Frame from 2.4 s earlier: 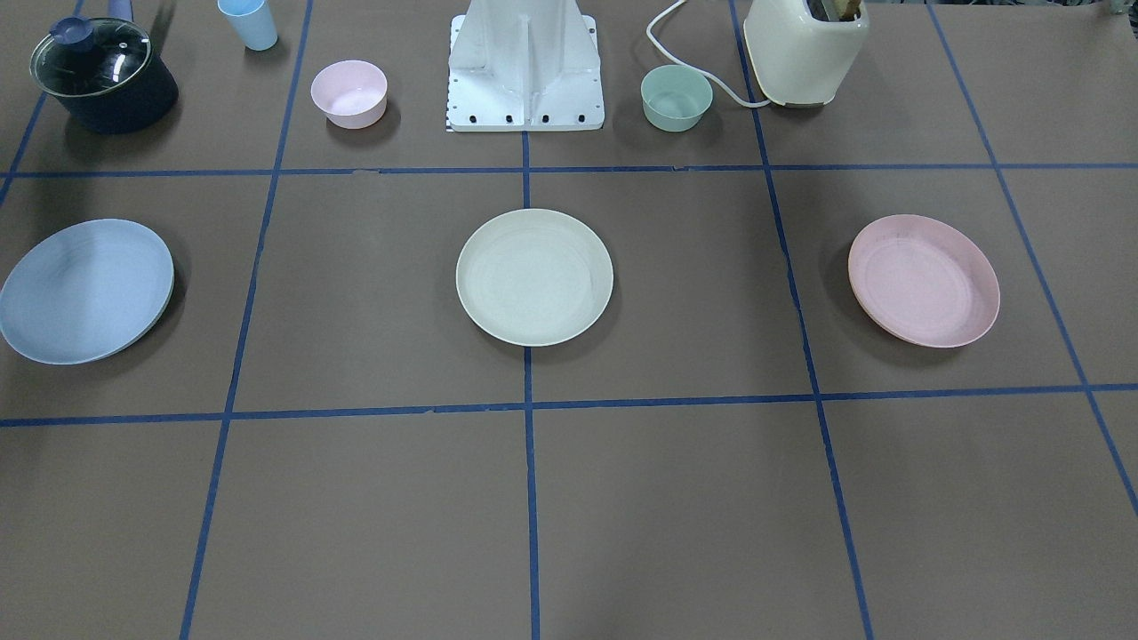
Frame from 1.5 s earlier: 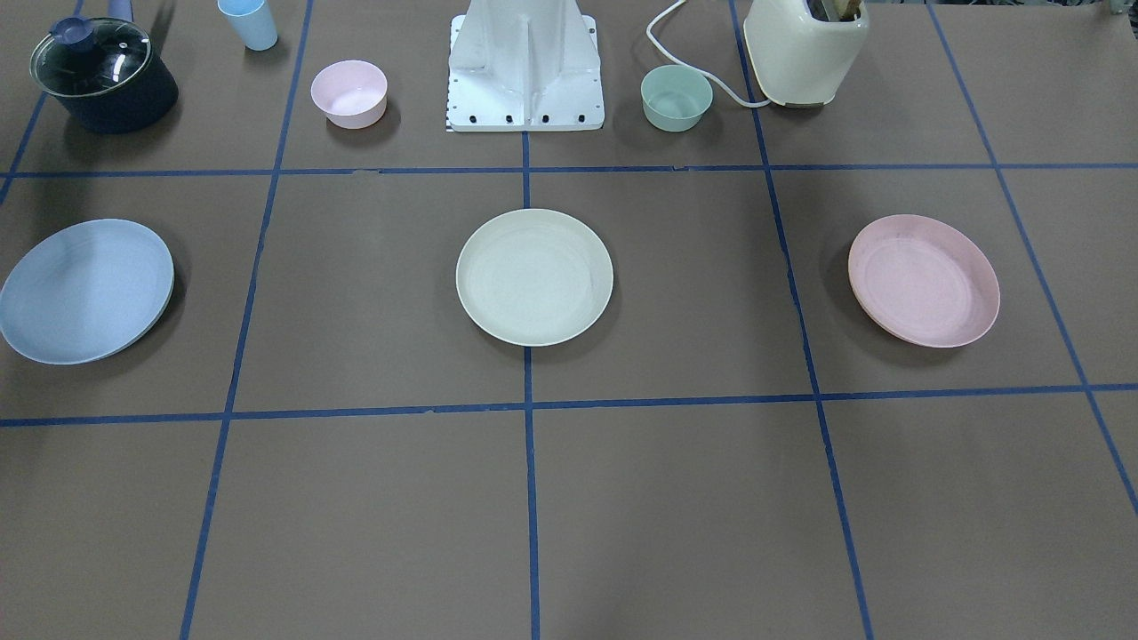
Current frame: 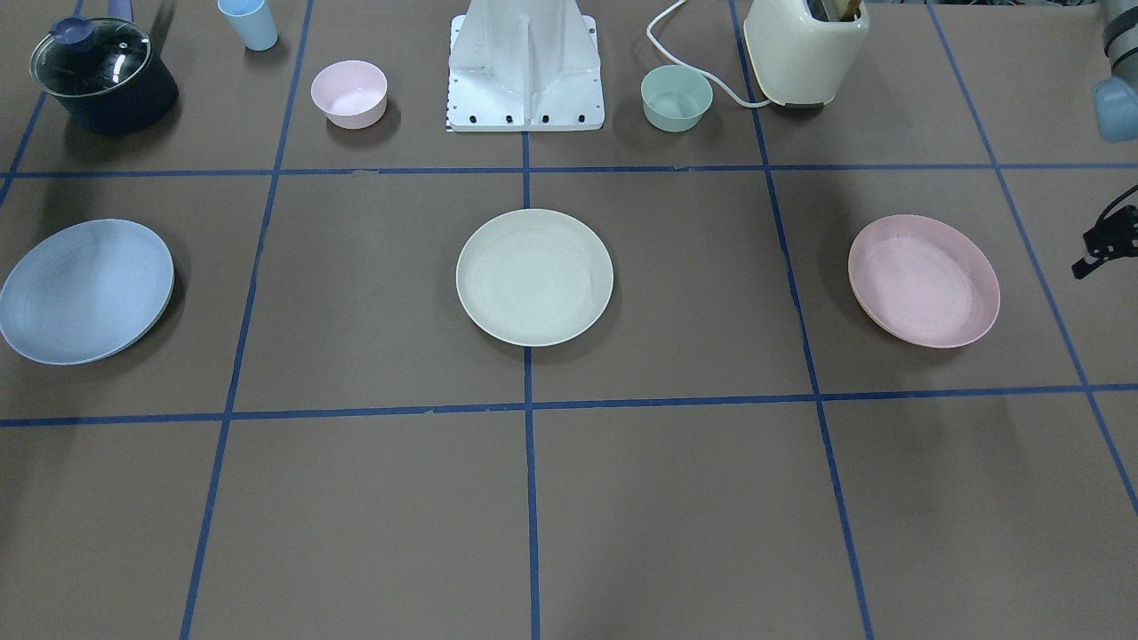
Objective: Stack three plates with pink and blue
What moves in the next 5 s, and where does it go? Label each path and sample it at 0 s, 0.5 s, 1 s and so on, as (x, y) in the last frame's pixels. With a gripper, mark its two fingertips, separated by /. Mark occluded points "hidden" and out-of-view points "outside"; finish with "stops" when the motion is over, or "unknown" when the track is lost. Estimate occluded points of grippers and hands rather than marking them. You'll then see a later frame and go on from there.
pink plate: (923, 281) (923, 281) (923, 281) (922, 281) (918, 280) (888, 283) (832, 290) (649, 257) (573, 244) (541, 245) (539, 258)
robot's left gripper: (1136, 292)/(1075, 275) (1053, 300)/(999, 287) (1036, 299)/(989, 288) (1022, 296)/(979, 285) (999, 296)/(969, 286) (966, 288)/(963, 287) (913, 289)/(910, 288) (727, 259)/(724, 258) (633, 244)/(630, 244) (612, 248)/(609, 247) (619, 255)/(592, 249)

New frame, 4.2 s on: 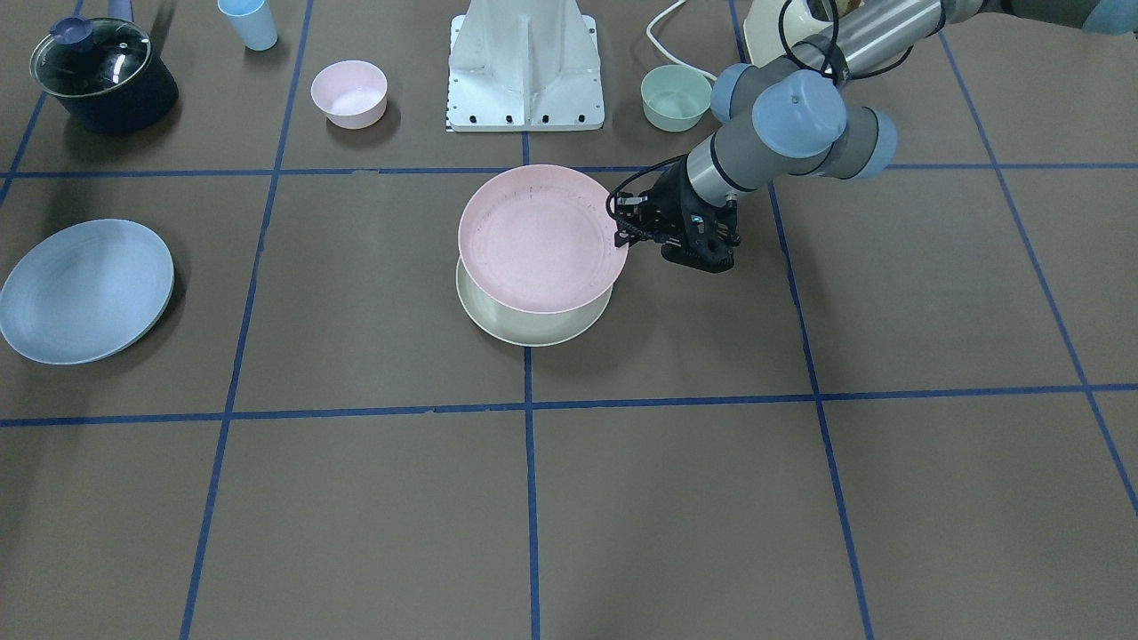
pink plate: (542, 238) (540, 251) (539, 264) (537, 274) stops
blue plate: (85, 292) (85, 292) (85, 292) (85, 292) (85, 292) (85, 292) (184, 293) (290, 295) (395, 297) (473, 274) (535, 254)
robot's left gripper: (620, 244)/(617, 243) (610, 253)/(606, 252) (626, 251)/(583, 240) (625, 242)/(582, 230) (626, 241)/(582, 230) (625, 237)/(580, 225) (623, 233)/(579, 222) (629, 234)/(586, 223) (691, 252)/(648, 239) (731, 262)/(687, 248) (734, 263)/(690, 249)
robot's right gripper: outside outside outside (16, 304)/outside (27, 319)/outside (21, 323)/outside (18, 315)/(14, 316) (86, 300)/(83, 300) (300, 284)/(297, 283) (433, 244)/(430, 244) (462, 234)/(460, 234)

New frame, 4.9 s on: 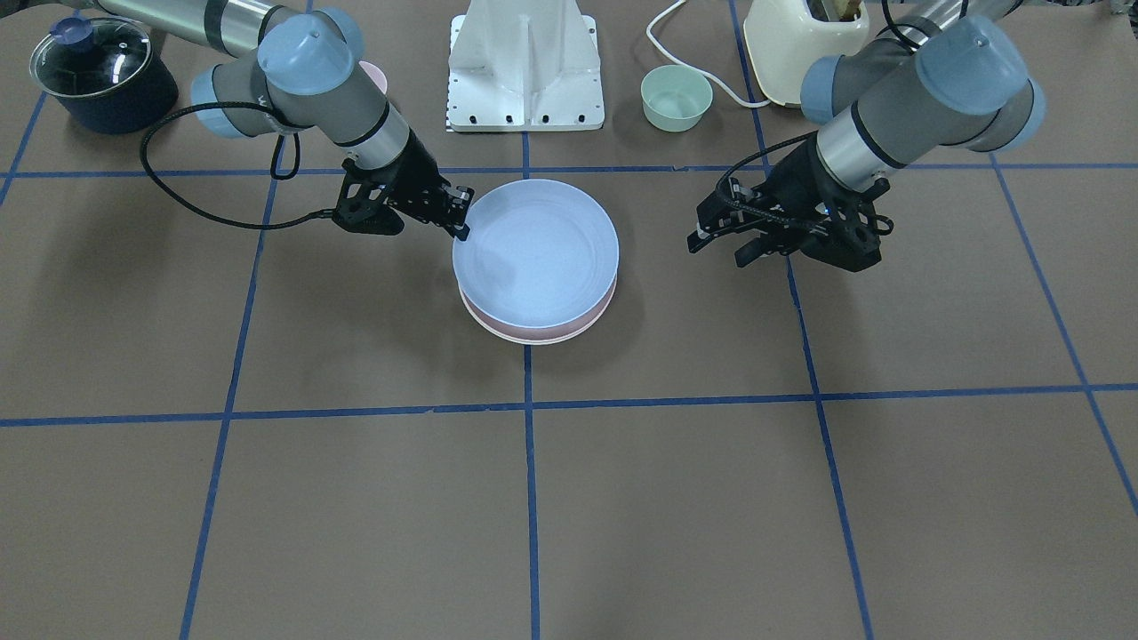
robot's left gripper: (734, 263)/(690, 249) (734, 264)/(691, 250) (743, 266)/(699, 253) (813, 285)/(765, 266) (976, 304)/(920, 277) (1101, 309)/(1034, 282) outside/(1120, 278) outside/(1136, 280) outside/(1134, 275) outside/(1132, 267) outside/(1132, 266)
robot's right gripper: (460, 234)/(457, 234) (466, 238)/(457, 238) (439, 247)/(394, 240) (289, 281)/(234, 275) (86, 301)/(23, 302) outside outside outside outside outside outside

